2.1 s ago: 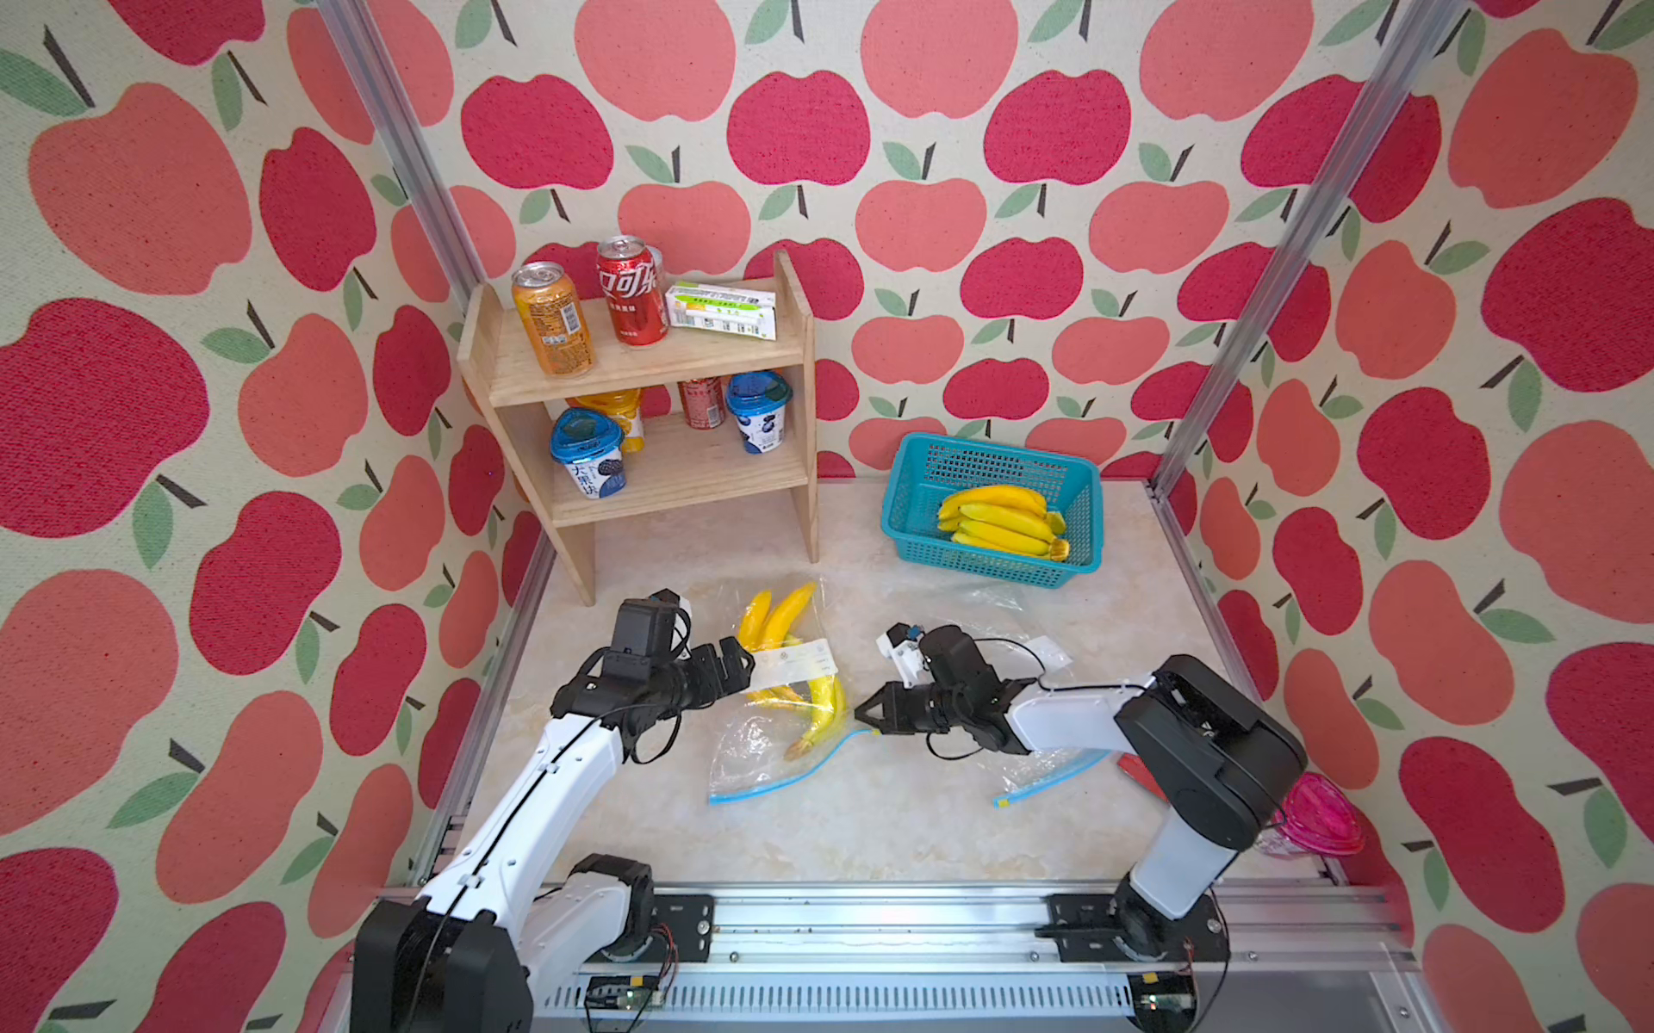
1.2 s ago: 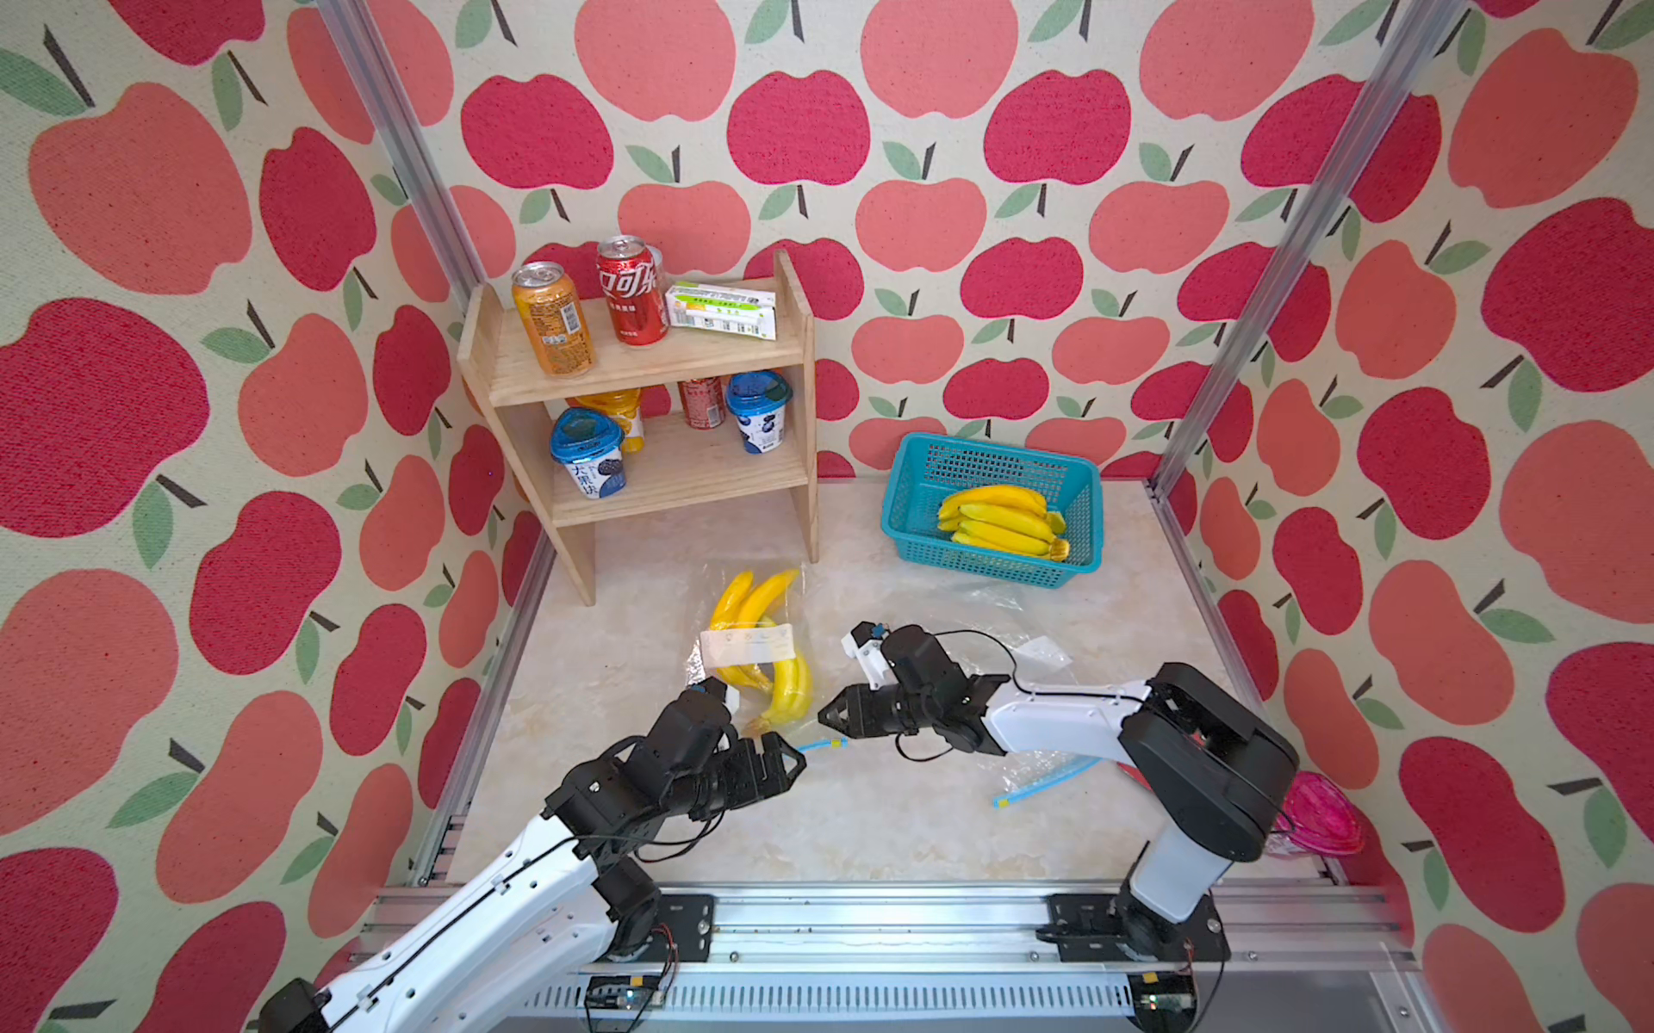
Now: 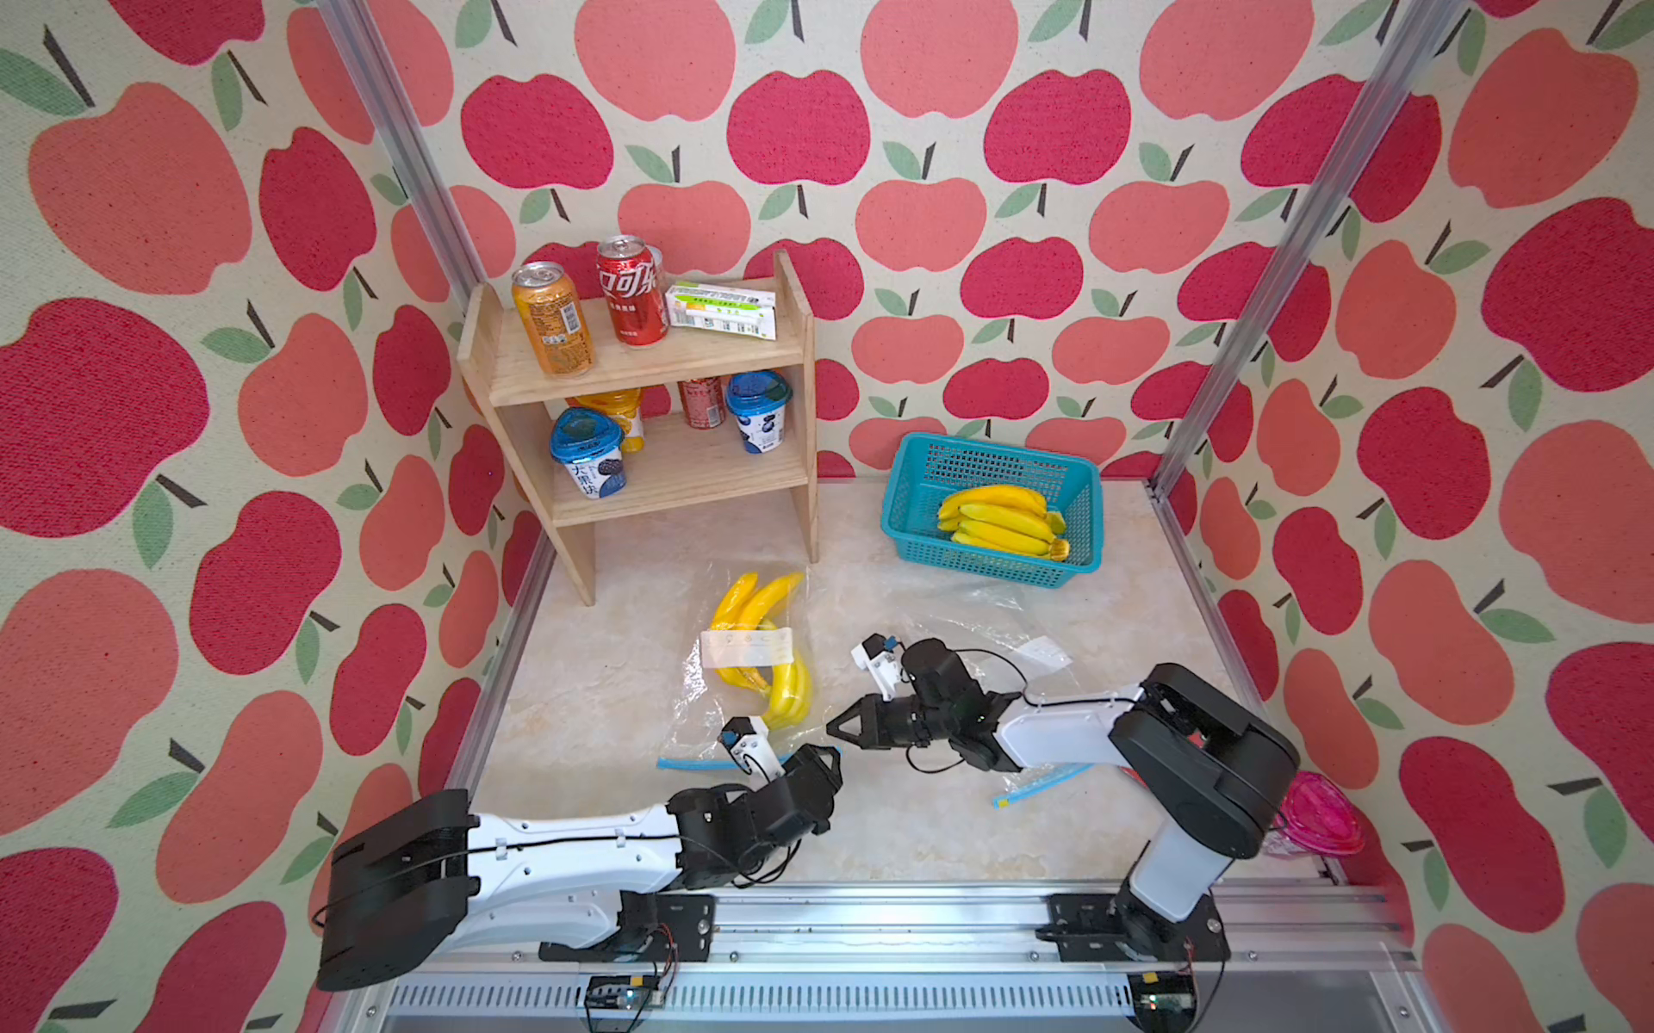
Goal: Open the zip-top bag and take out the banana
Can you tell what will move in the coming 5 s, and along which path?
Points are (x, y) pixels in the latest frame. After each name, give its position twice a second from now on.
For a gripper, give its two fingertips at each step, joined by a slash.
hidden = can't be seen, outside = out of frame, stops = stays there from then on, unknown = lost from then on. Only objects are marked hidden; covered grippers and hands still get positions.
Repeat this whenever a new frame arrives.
robot's left gripper: (811, 778)/(837, 753) (810, 776)/(825, 755) (812, 764)/(827, 742) (815, 751)/(826, 731) (801, 742)/(809, 723) (796, 737)/(804, 719) (787, 733)/(792, 718) stops
robot's right gripper: (827, 730)/(828, 730) (824, 725)/(825, 725) (824, 725)/(825, 725) (817, 709)/(818, 709) (808, 701)/(808, 701) (791, 695)/(791, 695) (789, 693)/(789, 693) (781, 700)/(781, 701) stops

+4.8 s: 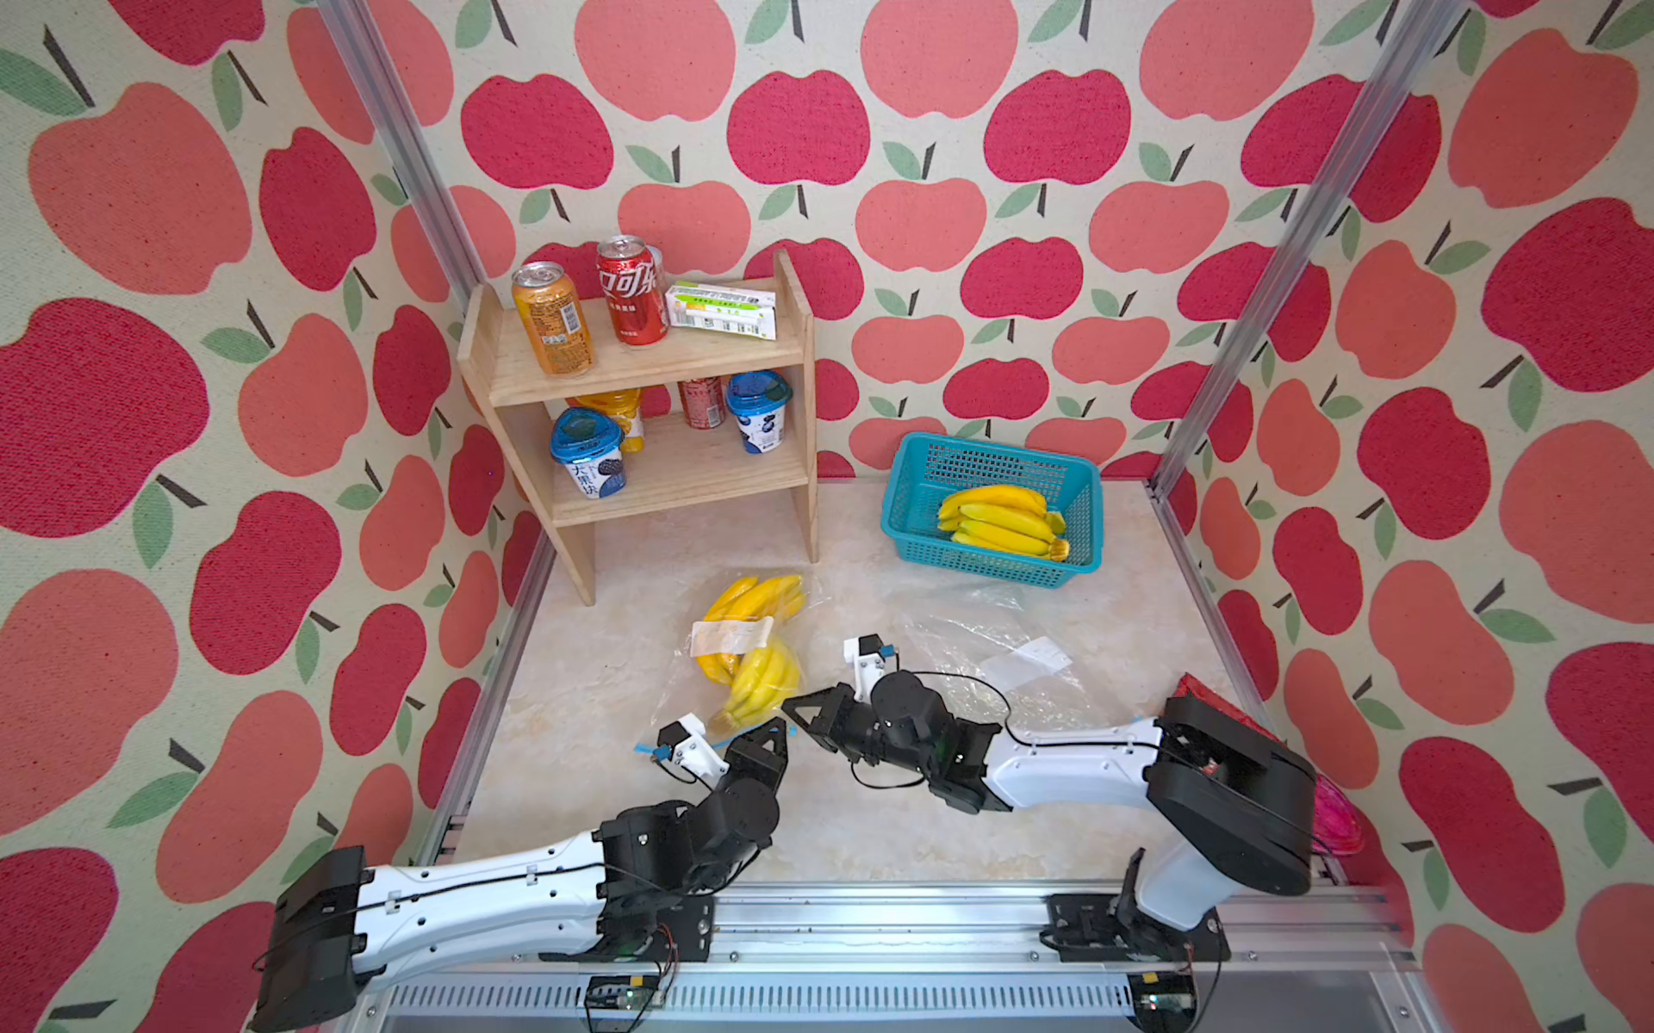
clear zip-top bag with blue seal: (737, 661) (737, 661) (737, 661) (737, 664) (755, 664) (806, 659) (806, 659) (832, 664) stops
bright yellow banana bunch: (762, 674) (760, 674) (760, 674) (760, 674) (770, 679) (819, 664) (822, 666) (840, 659) stops
orange-yellow banana bunch: (739, 625) (737, 625) (737, 625) (739, 625) (749, 633) (780, 630) stops
robot's left gripper: (777, 732)/(781, 720) (776, 728)/(779, 720) (775, 728)/(776, 723) (764, 729)/(765, 724) (758, 731)/(759, 726) (729, 745)/(730, 740) (735, 755)/(736, 750) (751, 767)/(759, 756) (745, 750)/(765, 721) (720, 696)/(748, 658) (748, 667)/(782, 638)
robot's right gripper: (784, 705)/(784, 705) (778, 708)/(778, 708) (778, 707)/(779, 707) (781, 710)/(781, 711) (817, 694)/(818, 695) (906, 662)/(907, 662) (907, 669)/(907, 669) (914, 633)/(914, 633) (924, 640)/(944, 643) (929, 725)/(949, 727) (893, 719)/(911, 725)

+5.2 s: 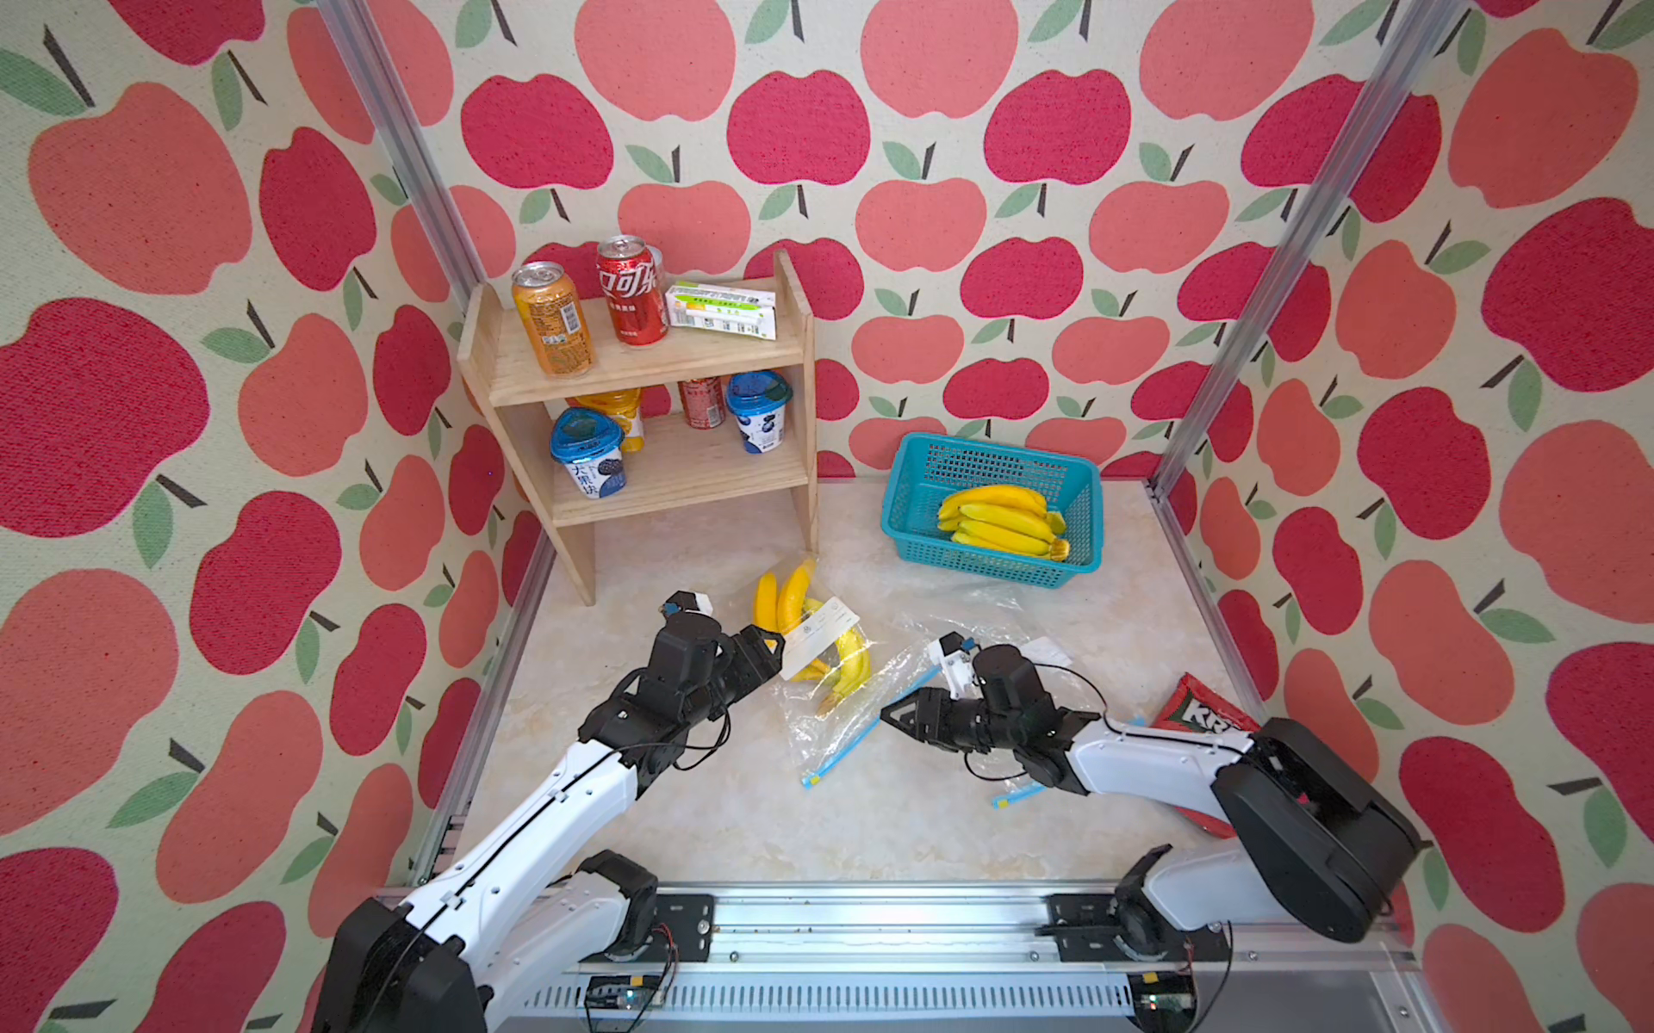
clear zip-top bag with blue seal: (835, 666) (835, 666) (835, 666) (833, 665) (820, 653) stops
robot's left gripper: (746, 665)/(782, 639) (743, 670)/(783, 648) (737, 668)/(777, 646) (737, 672)/(779, 651) (770, 675)/(820, 678) (812, 706)/(858, 729) (817, 733)/(857, 747) (816, 729)/(854, 740) (817, 727)/(858, 739) (826, 732)/(839, 735) (811, 725)/(814, 725)
robot's right gripper: (881, 714)/(899, 721) (866, 695)/(882, 702) (868, 703)/(883, 711) (868, 700)/(868, 700) (866, 665)/(867, 665) (857, 657)/(857, 657) stops

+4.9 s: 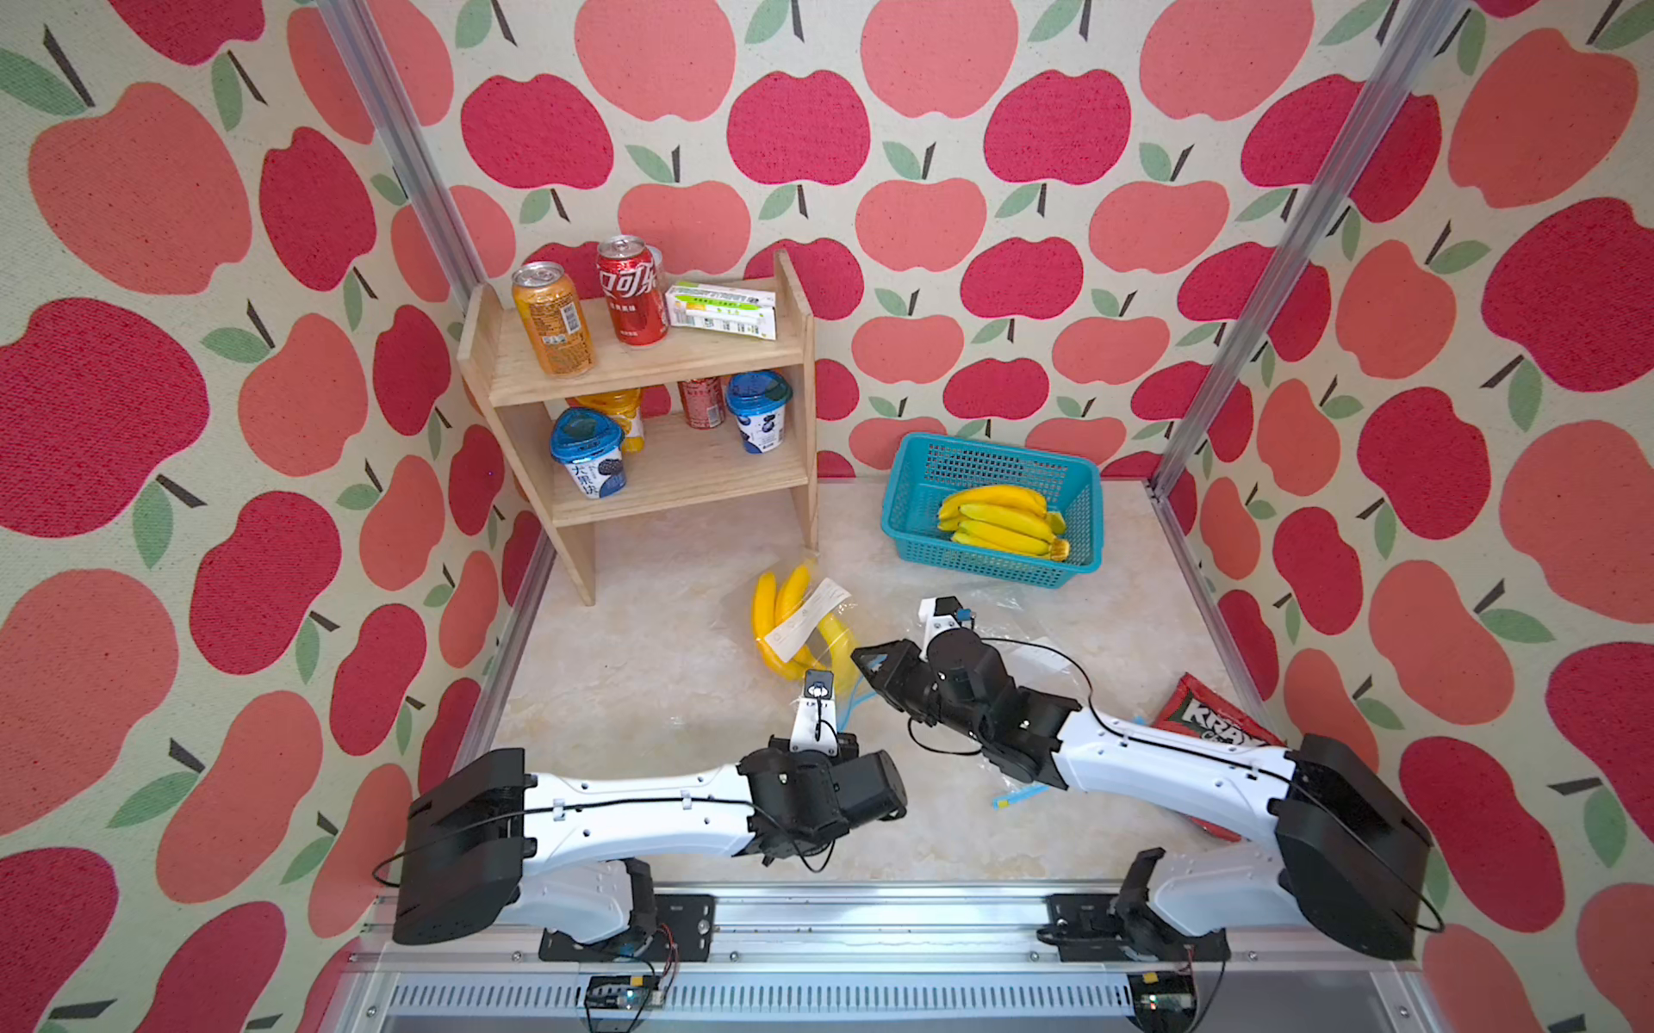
robot's left gripper: (817, 726)/(819, 726) (761, 731)/(812, 732) (800, 746)/(846, 755) (815, 739)/(866, 755) (795, 726)/(847, 739) (781, 721)/(817, 726) (789, 721)/(791, 721) (789, 716)/(791, 716) (812, 717)/(815, 717) stops
robot's right gripper: (854, 653)/(860, 660) (852, 651)/(874, 671) (859, 658)/(873, 666) (843, 649)/(844, 649) (830, 645)/(830, 646) (838, 642)/(838, 642) (846, 661)/(851, 664) (840, 695)/(859, 698) (828, 709)/(851, 712) (824, 685)/(849, 690) (823, 689)/(848, 695)

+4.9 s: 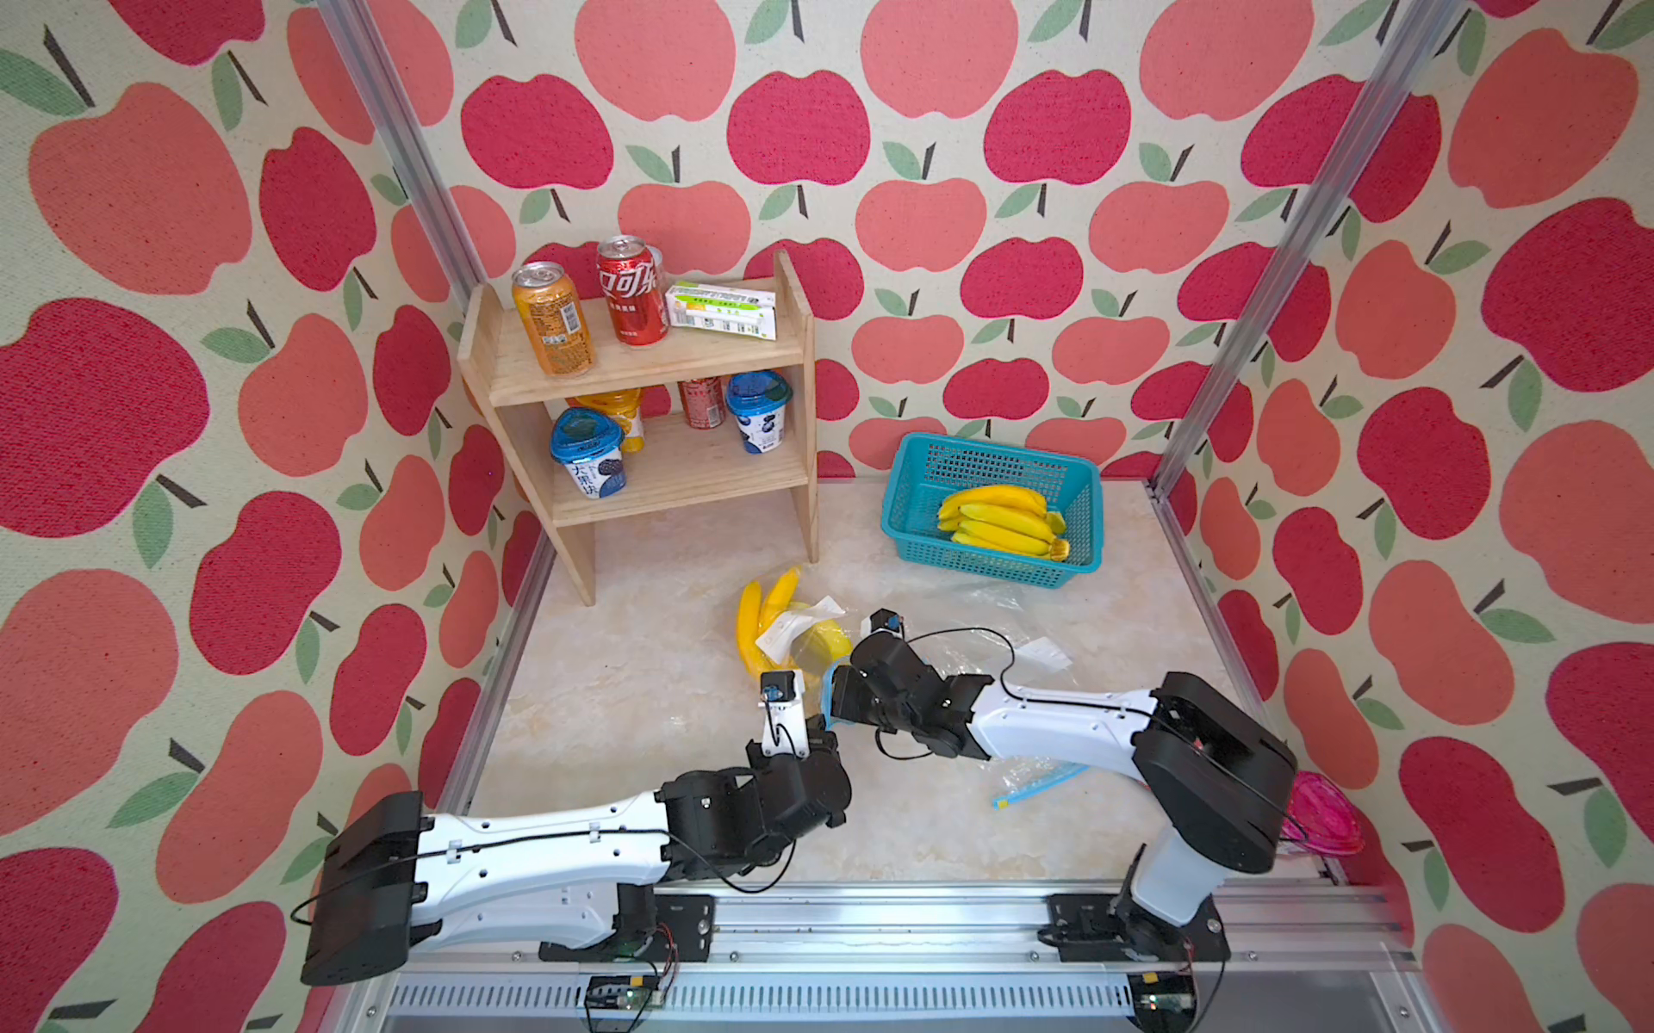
clear zip-top bag with blue seal: (793, 648) (767, 651) (755, 656) (760, 661) (783, 661) stops
bright yellow banana bunch: (827, 651) (810, 648) (804, 646) (813, 653) (857, 683) (909, 700) (978, 650) (1008, 549) (1003, 441) (1000, 463) (1001, 473)
orange-yellow banana bunch: (765, 630) (738, 642) (722, 653) (716, 656) (739, 654) stops
robot's left gripper: (821, 720)/(824, 720) (827, 721)/(829, 721) (818, 724)/(820, 724) (814, 725)/(816, 725) (782, 717)/(784, 716) (774, 713)/(776, 713) (759, 715)/(761, 714) stops
robot's right gripper: (822, 686)/(847, 692) (812, 676)/(834, 681) (822, 674)/(830, 676) (845, 678)/(853, 677) (901, 710)/(910, 708) (964, 735)/(972, 734) (1027, 696)/(1036, 696) (1056, 594)/(1065, 596) (1037, 475)/(1045, 476) (1032, 481)/(1043, 483) (1013, 482)/(1050, 486)

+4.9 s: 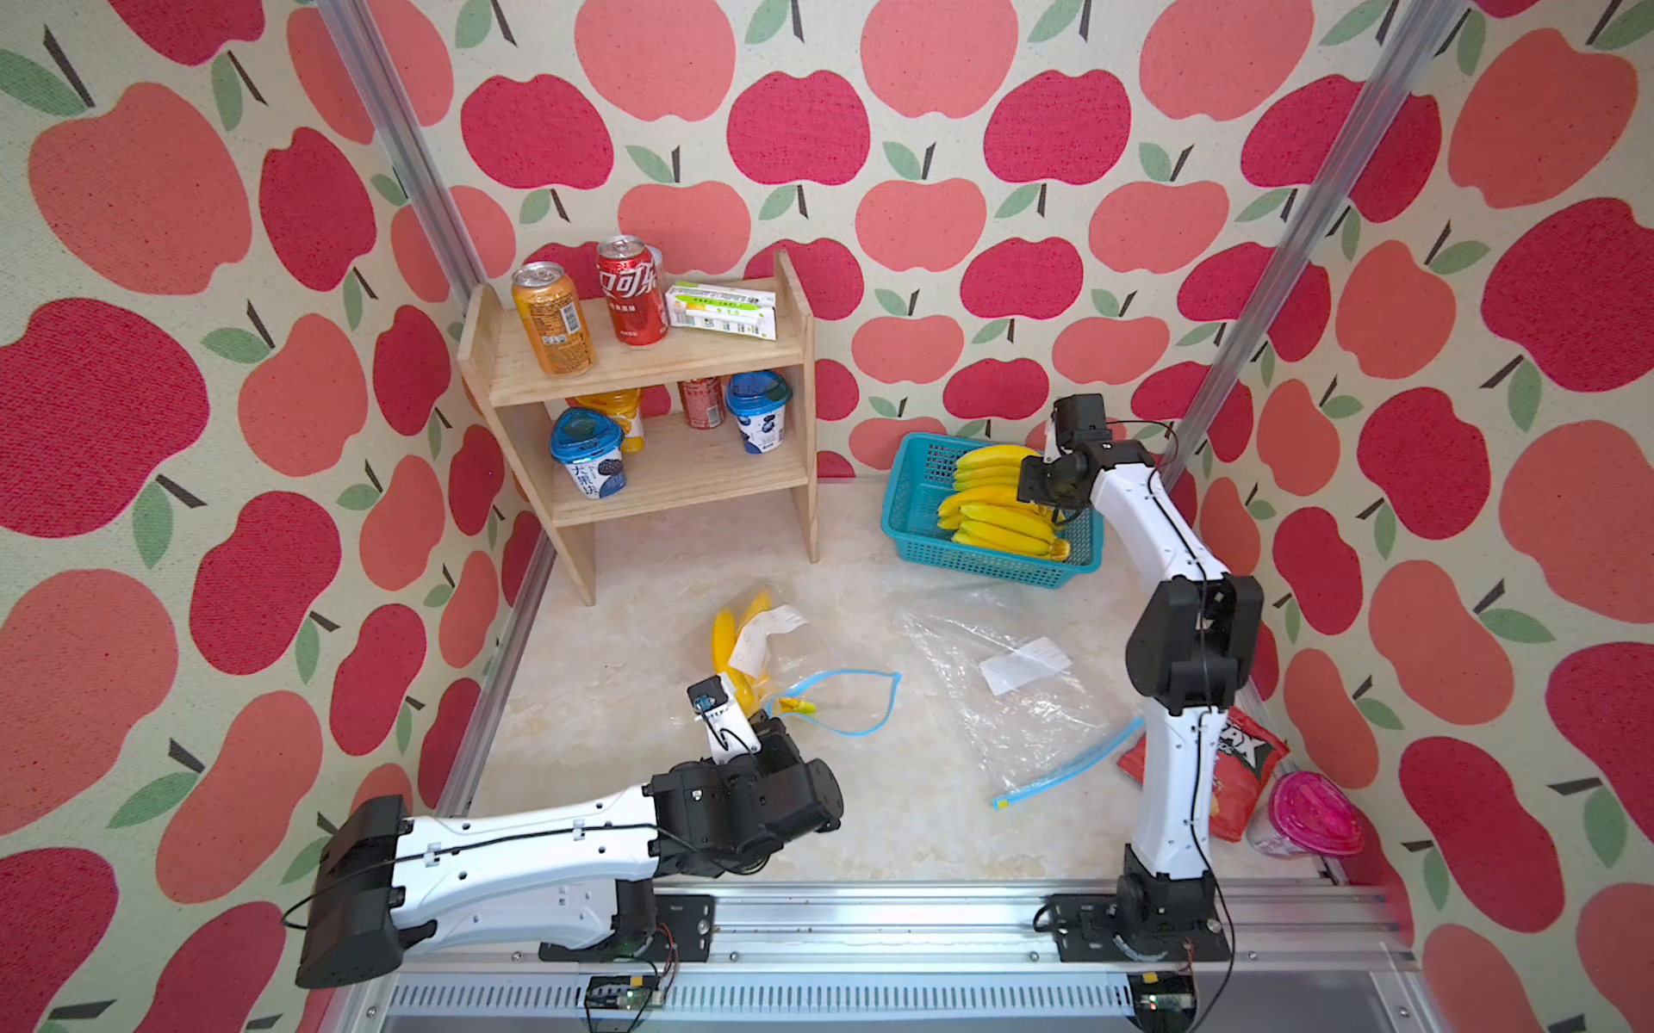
clear zip-top bag with blue seal: (793, 664) (791, 668) (789, 668) (783, 666) (765, 661) (742, 661) (725, 664) (718, 666) (722, 664) (742, 664) (759, 701)
orange-yellow banana bunch: (742, 656) (740, 658) (740, 659) (742, 659) (737, 656) (724, 653) (706, 653) (698, 652) (706, 646) (733, 646) (766, 702)
robot's left gripper: (762, 716)/(765, 715) (753, 718)/(755, 717) (754, 720)/(756, 719) (763, 721)/(765, 720) (762, 722)/(764, 721) (762, 723)/(764, 722) (765, 723)/(767, 722) (747, 729)/(748, 728) (720, 740)/(734, 728) (714, 743)/(728, 733) (705, 739)/(724, 727)
robot's right gripper: (1019, 485)/(1049, 490) (952, 575)/(991, 557) (875, 736)/(892, 705) (825, 732)/(842, 704) (805, 704)/(824, 678) (771, 736)/(791, 700) (736, 718)/(758, 684) (732, 724)/(741, 708) (746, 724)/(749, 718) (759, 716)/(762, 711) (783, 750)/(785, 746)

